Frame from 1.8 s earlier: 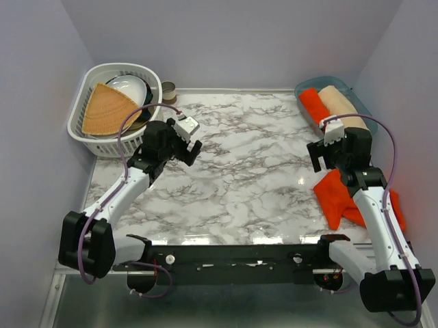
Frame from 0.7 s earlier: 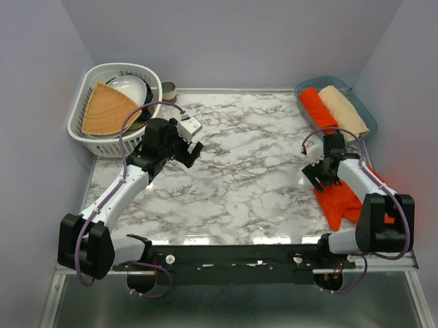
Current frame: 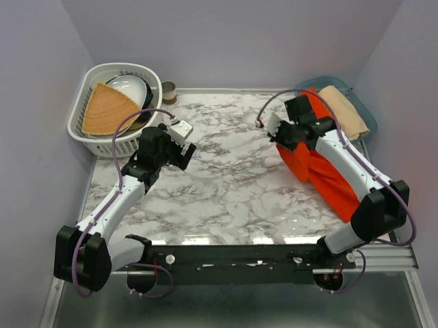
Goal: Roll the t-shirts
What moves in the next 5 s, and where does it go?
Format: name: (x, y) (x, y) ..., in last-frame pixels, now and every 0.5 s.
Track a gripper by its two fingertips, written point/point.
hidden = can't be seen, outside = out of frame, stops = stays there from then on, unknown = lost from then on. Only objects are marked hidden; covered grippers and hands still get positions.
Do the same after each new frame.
orange t-shirt: (325, 176) (231, 133) (257, 166) (267, 180) (267, 179) (266, 174) (250, 155) (239, 150) (250, 157) (268, 163) (268, 163)
robot's left gripper: (171, 140)/(190, 153) (161, 135)/(182, 145) (165, 139)/(185, 150) (172, 159)/(189, 171) (172, 160)/(188, 172) (172, 159)/(188, 171) (172, 155)/(188, 167) (171, 140)/(189, 152) (172, 143)/(189, 155) (209, 163)/(216, 182) (268, 150)/(273, 169)
robot's right gripper: (281, 144)/(281, 144) (273, 118)/(273, 118) (303, 157)/(312, 151) (258, 170)/(261, 158) (242, 164)/(245, 155) (251, 165)/(251, 165) (248, 112)/(248, 112) (271, 83)/(271, 83) (322, 140)/(333, 140) (303, 139)/(314, 136) (333, 144)/(346, 144)

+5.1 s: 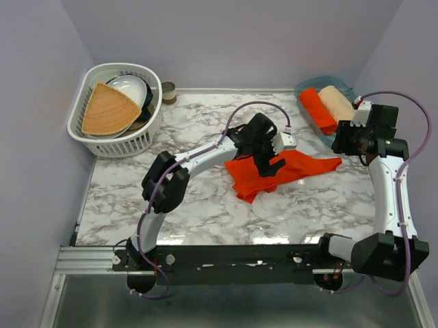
orange t-shirt: (268, 163) (268, 163) (248, 164) (213, 175) (205, 178) stops
robot's left gripper: (270, 156)/(275, 175) (285, 172)/(290, 190) (258, 179)/(258, 179) (201, 187)/(205, 203) (206, 205)/(196, 217) (199, 247)/(189, 250) (226, 229)/(217, 233) (251, 181)/(245, 189) (227, 225)/(212, 230) (230, 244)/(217, 245) (230, 244)/(230, 244)
robot's right gripper: (333, 146)/(346, 147) (331, 148)/(343, 148) (324, 149)/(336, 149) (324, 136)/(335, 136) (322, 139)/(333, 139) (320, 143)/(331, 143) (321, 141)/(331, 141) (323, 142)/(334, 142) (320, 150)/(331, 150) stops

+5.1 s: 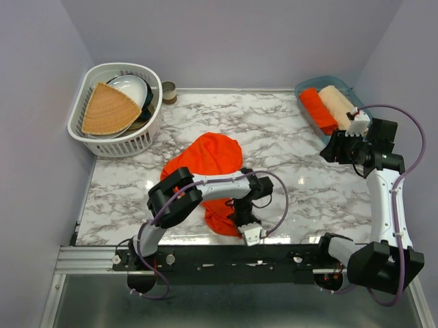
orange t-shirt: (208, 178) (244, 166) (265, 156) (248, 168) (245, 171) (245, 171) (245, 171) (245, 170) (246, 164) (240, 127) (263, 127)
robot's left gripper: (241, 235)/(241, 235) (288, 109)/(288, 109) (226, 109)/(226, 109) (186, 195)/(186, 195) (186, 190)/(186, 190) (185, 188)/(185, 188) (185, 188)/(185, 188) (185, 186)/(185, 186) (177, 157)/(177, 157) (165, 87)/(165, 87) (125, 91)/(125, 91)
robot's right gripper: (322, 153)/(333, 153) (329, 136)/(341, 134) (318, 148)/(328, 143) (312, 163)/(318, 157) (290, 154)/(296, 150) (288, 153)/(295, 150) (284, 154)/(291, 151) (285, 152)/(285, 152) (293, 127)/(293, 127) (336, 70)/(336, 70) (423, 80)/(423, 80)

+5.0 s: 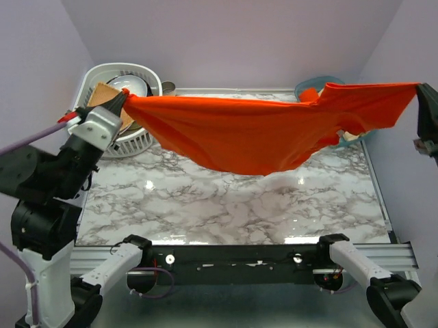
orange t-shirt: (264, 127) (257, 195) (249, 212) (239, 217) (236, 186) (237, 178) (237, 182) (237, 192) (236, 194) (230, 199) (228, 202)
robot's left gripper: (125, 91)/(125, 91) (100, 122)/(100, 122) (152, 117)/(152, 117) (183, 144)/(183, 144) (180, 124)/(180, 124) (180, 119)/(180, 119) (177, 131)/(177, 131) (173, 148)/(173, 148) (170, 156)/(170, 156) (156, 160)/(155, 173) (163, 151)/(165, 164)
robot's right gripper: (423, 80)/(423, 80) outside (349, 104)/(349, 104) (289, 134)/(289, 134) (286, 104)/(286, 104) (289, 102)/(289, 102) (296, 129)/(296, 129) (299, 158)/(299, 158) (294, 178)/(294, 178) (294, 194)/(297, 189) (282, 166)/(285, 162)

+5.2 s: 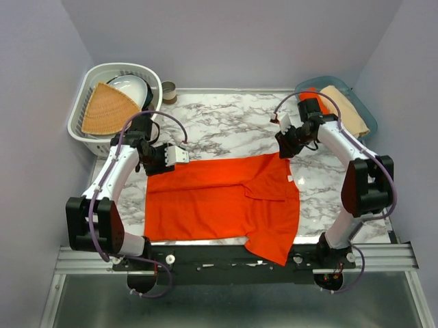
orange t-shirt: (228, 202) (227, 201) (225, 199) (225, 198) (226, 197) (233, 175) (237, 167) stops
robot's left gripper: (161, 162)/(162, 172) (163, 169)/(164, 170) (157, 168)/(157, 169) (162, 164)/(162, 165) (163, 164)/(163, 164) (171, 143)/(171, 143) (178, 126)/(182, 133) (173, 172)/(175, 184) (169, 184)/(170, 195) (167, 184)/(169, 194) (166, 185)/(168, 196)
robot's right gripper: (280, 157)/(282, 154) (280, 152)/(282, 149) (288, 160)/(289, 158) (289, 150)/(291, 147) (286, 158)/(287, 157) (291, 136)/(291, 136) (292, 125)/(296, 119) (290, 181)/(291, 170) (287, 216)/(284, 207) (291, 227)/(285, 219) (289, 225)/(285, 220)

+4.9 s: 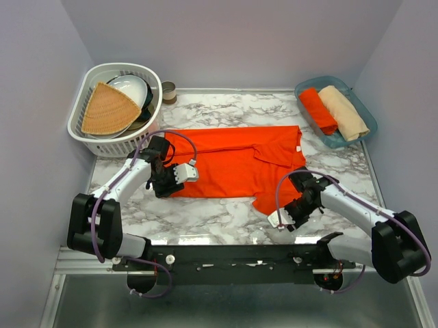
orange t-shirt: (237, 167) (237, 165) (235, 165) (235, 165) (234, 166) (230, 173) (229, 170) (229, 162) (229, 159) stops
robot's left gripper: (166, 185)/(168, 196) (160, 182)/(160, 195) (162, 190)/(161, 202) (162, 193)/(161, 198) (159, 198)/(159, 198) (155, 208)/(155, 208) (158, 193)/(158, 193) (158, 168)/(158, 168) (158, 166)/(158, 166) (156, 160)/(157, 161) (155, 162)/(157, 165)
robot's right gripper: (289, 225)/(284, 219) (285, 216)/(285, 216) (283, 213)/(283, 213) (283, 213)/(283, 213) (290, 207)/(290, 207) (296, 201)/(296, 201) (296, 166)/(296, 166) (290, 145)/(290, 145) (282, 133)/(282, 133) (277, 131)/(279, 126) (288, 148)/(293, 140)

